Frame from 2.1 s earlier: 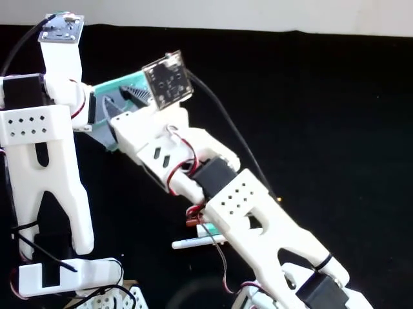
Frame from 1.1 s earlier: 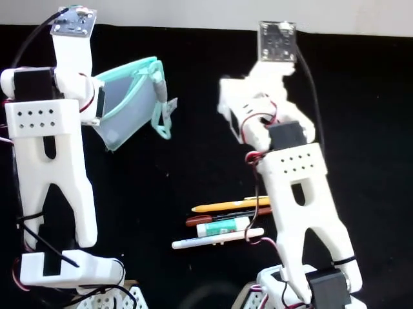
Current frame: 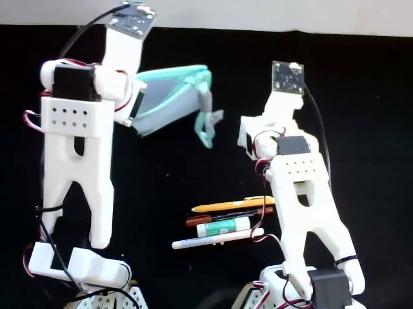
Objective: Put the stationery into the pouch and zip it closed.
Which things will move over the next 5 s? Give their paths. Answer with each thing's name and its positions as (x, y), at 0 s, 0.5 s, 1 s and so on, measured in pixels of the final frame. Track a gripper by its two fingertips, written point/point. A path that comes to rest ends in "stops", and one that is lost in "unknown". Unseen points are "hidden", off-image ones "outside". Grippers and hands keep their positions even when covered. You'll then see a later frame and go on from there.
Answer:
mesh pouch with teal trim: (168, 98) (173, 125) (176, 140) (154, 146) (136, 151) (140, 134) (136, 125) (126, 123) stops
left gripper: (128, 102)/(125, 96) (130, 131)/(127, 125) (134, 144)/(130, 138) (117, 137)/(116, 131) (103, 131)/(104, 124) (101, 119)/(102, 112) (94, 115)/(93, 109) (83, 113)/(81, 107) (82, 110)/(80, 104) (84, 109)/(83, 102) (84, 107)/(83, 100)

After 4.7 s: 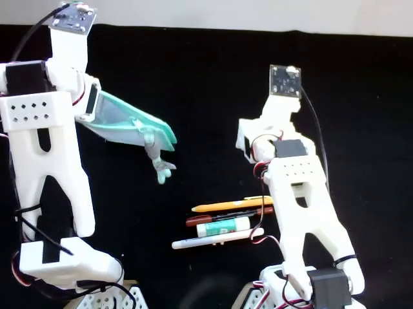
mesh pouch with teal trim: (127, 122) (125, 120) (122, 119) (122, 119) (147, 115) (162, 112) stops
white pen: (218, 239) (218, 239) (218, 239) (218, 239) (218, 239) (218, 239) (218, 239) (218, 239) (218, 239) (218, 241) (218, 249)
left gripper: (85, 108)/(84, 102) (84, 106)/(83, 99) (79, 105)/(78, 98) (81, 107)/(79, 101) (103, 105)/(102, 98) (116, 102)/(114, 95) stops
right gripper: (247, 130)/(265, 128) (247, 130)/(265, 128) (247, 130)/(265, 128) (247, 130)/(265, 128) (247, 130)/(265, 128) (248, 136)/(265, 133) (250, 147)/(266, 141) (242, 177)/(256, 168) (222, 213)/(231, 199) (211, 234)/(216, 215) (210, 238)/(213, 220)

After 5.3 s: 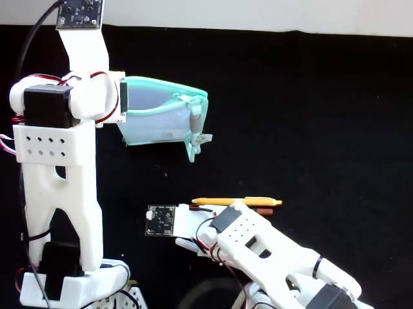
green and white glue stick: hidden hidden hidden hidden hidden hidden (146, 72) (140, 53) (140, 59) (141, 91) (136, 131)
right gripper: (210, 236)/(212, 221) (203, 224)/(208, 210) (190, 205)/(199, 193) (172, 172)/(185, 162) (156, 133)/(173, 124) (140, 95)/(162, 85) (127, 64)/(152, 55) (121, 44)/(145, 36) (123, 50)/(145, 43) (134, 62)/(158, 55) (153, 50)/(182, 43)

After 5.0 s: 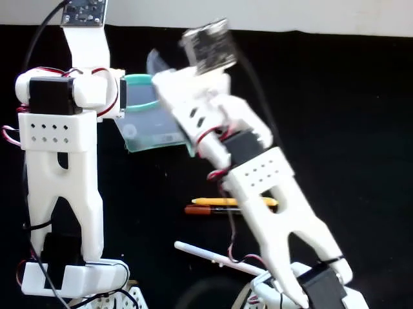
white pen: (219, 259) (219, 259) (219, 259) (219, 259) (219, 259) (219, 259) (219, 259) hidden hidden hidden (195, 182)
right gripper: (153, 50)/(182, 43) (191, 64)/(219, 57) (229, 77)/(256, 71) (245, 115)/(268, 105) (242, 168)/(257, 153) (230, 214)/(238, 197) (211, 245)/(217, 229) (196, 256)/(203, 240) (197, 257)/(203, 244) (192, 234)/(197, 226) (177, 178)/(185, 172)

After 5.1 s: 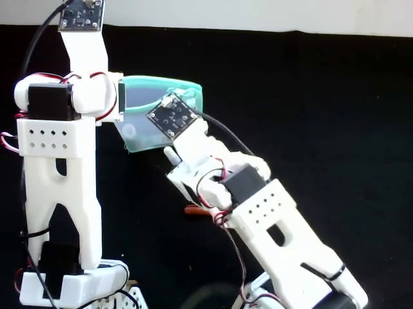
white pen: (195, 182) (180, 146) (165, 104) (146, 58) (145, 45) (147, 49) (149, 82) (156, 110) (160, 126) (161, 132) (161, 132)
right gripper: (174, 167)/(183, 162) (162, 123)/(173, 117) (148, 79)/(162, 72) (128, 35)/(144, 28) (129, 19)/(145, 13) (135, 19)/(149, 15) (140, 57)/(153, 54) (153, 94)/(165, 87) (171, 117)/(185, 107) (191, 161)/(202, 149) (207, 210)/(214, 196)

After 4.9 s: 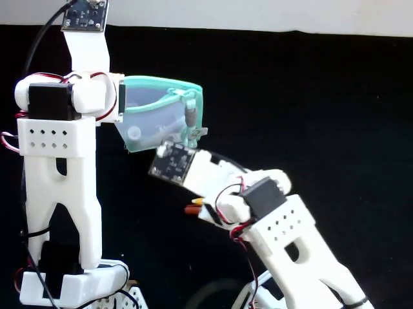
brown and black marker: (229, 211) (229, 211) (229, 211) hidden (218, 208) hidden hidden hidden (216, 224) hidden (208, 196)
right gripper: (206, 208)/(215, 194) (208, 219)/(213, 204) (208, 223)/(210, 207) (206, 217)/(208, 207) (199, 209)/(202, 202) (192, 213)/(197, 203) (188, 225)/(194, 212) (186, 234)/(193, 219) (191, 231)/(195, 221) (193, 227)/(196, 220) (187, 201)/(192, 195)

